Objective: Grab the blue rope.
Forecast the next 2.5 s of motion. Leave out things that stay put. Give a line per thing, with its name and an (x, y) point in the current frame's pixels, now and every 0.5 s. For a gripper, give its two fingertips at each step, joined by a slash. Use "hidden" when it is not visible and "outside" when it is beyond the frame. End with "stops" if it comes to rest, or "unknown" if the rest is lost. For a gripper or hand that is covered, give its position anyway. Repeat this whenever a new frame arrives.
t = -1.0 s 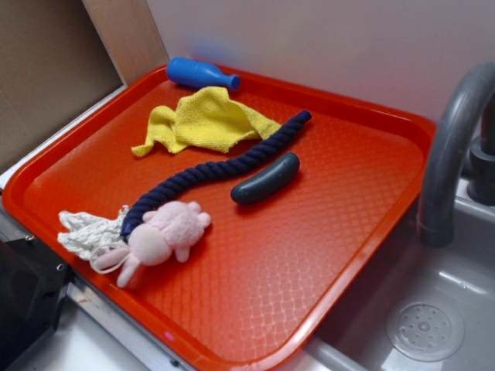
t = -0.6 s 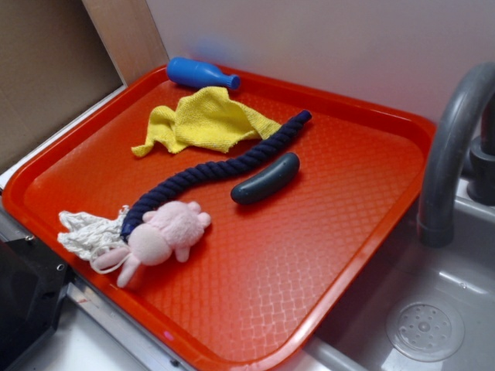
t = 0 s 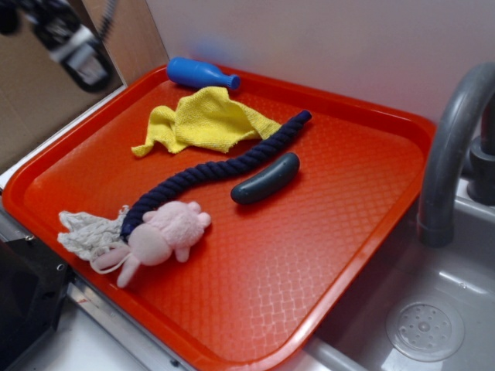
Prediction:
robot's right gripper: (88, 48)/(105, 67) (160, 90)/(177, 114) (186, 124)/(205, 157) (193, 156)/(209, 186) (200, 156)/(215, 189) (205, 165)/(215, 187)

